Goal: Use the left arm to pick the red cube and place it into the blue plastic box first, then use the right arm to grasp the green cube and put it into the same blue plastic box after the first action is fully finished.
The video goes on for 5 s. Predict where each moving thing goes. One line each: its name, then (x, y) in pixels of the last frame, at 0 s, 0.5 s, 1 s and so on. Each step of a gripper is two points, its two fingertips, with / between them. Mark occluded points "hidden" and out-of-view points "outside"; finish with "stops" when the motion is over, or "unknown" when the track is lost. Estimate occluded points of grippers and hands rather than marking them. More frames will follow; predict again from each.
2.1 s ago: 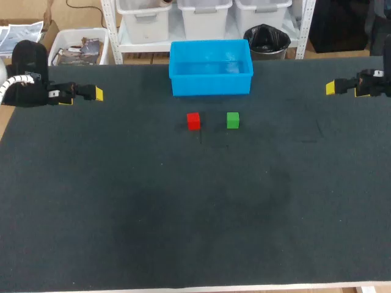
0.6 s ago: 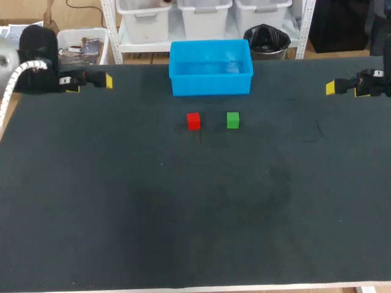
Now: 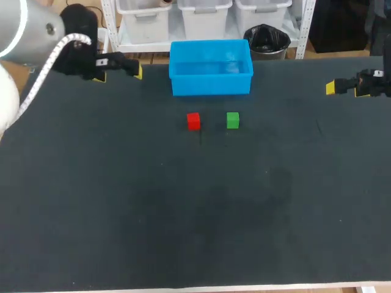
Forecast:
robot's left gripper: (103, 78)/(137, 76) (121, 78)/(158, 76) (142, 83)/(180, 84) (152, 87)/(191, 86) (159, 88)/(197, 86) (159, 87)/(197, 86) (160, 89)/(197, 87) (165, 99)/(201, 96) (169, 107)/(204, 105) (171, 116)/(204, 114) (172, 122)/(205, 121)

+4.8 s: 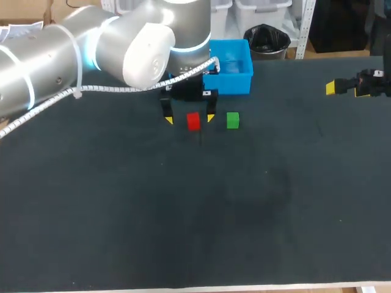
red cube: (194, 121) (194, 121) (192, 119) (184, 103) (181, 79) (183, 54) (185, 29) (194, 25) (197, 27) (197, 31) (202, 70)
robot's left gripper: (171, 121)/(205, 120) (173, 125)/(205, 123) (182, 125)/(196, 124) (178, 108)/(189, 107) (171, 78)/(183, 76) (176, 52)/(188, 49) (179, 33)/(190, 28) (189, 27)/(199, 22) (193, 31)/(203, 26) (193, 36)/(203, 31) (188, 42)/(206, 32)

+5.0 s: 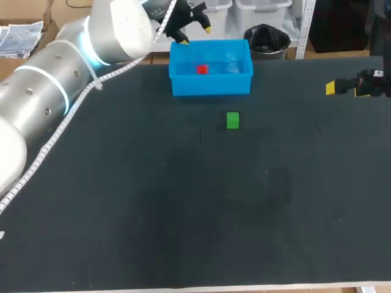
red cube: (202, 70) (213, 74) stops
robot's left gripper: (188, 42)/(206, 32) (179, 34)/(207, 21) (166, 31)/(194, 19) (155, 39)/(182, 35) (136, 56)/(161, 54) (124, 69)/(145, 72) (121, 76)/(138, 85) (119, 81)/(133, 93) stops
robot's right gripper: (328, 90)/(356, 92) (328, 90)/(356, 92) (328, 90)/(356, 92) (328, 90)/(356, 92) (328, 90)/(356, 92) (328, 90)/(356, 92) (328, 90)/(356, 92) (328, 90)/(356, 92) (328, 90)/(356, 92) (328, 91)/(356, 93) (312, 89)/(341, 92)

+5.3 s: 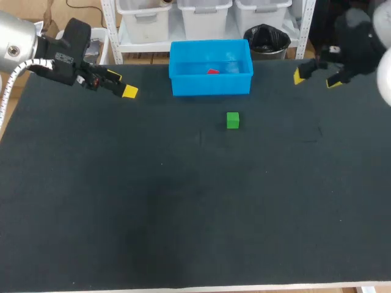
robot's right gripper: (298, 81)/(329, 84) (275, 72)/(307, 75) (261, 74)/(295, 73) (244, 75)/(279, 70) (229, 74)/(265, 72) (222, 72)/(256, 70) (221, 71)/(257, 70) (221, 71)/(257, 70) (224, 76)/(260, 74) (214, 85)/(250, 82) (213, 98)/(247, 97)

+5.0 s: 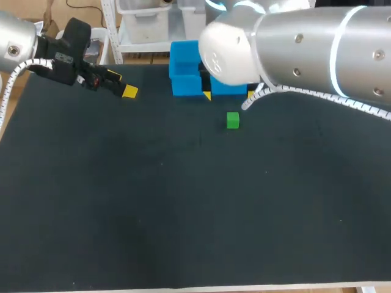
green cube: (233, 120) (233, 120) (233, 120) (233, 120) (234, 117) (246, 92) (251, 61) (252, 36) (245, 36) (239, 36) (234, 40)
robot's right gripper: (213, 98)/(247, 97) (216, 109)/(250, 107) (217, 116)/(250, 114) (217, 123)/(249, 121) (229, 122)/(241, 121) (240, 96)/(252, 95) (247, 54)/(260, 51) (246, 35)/(258, 34) (246, 31)/(256, 32) (230, 35)/(238, 36) (229, 44)/(237, 45)

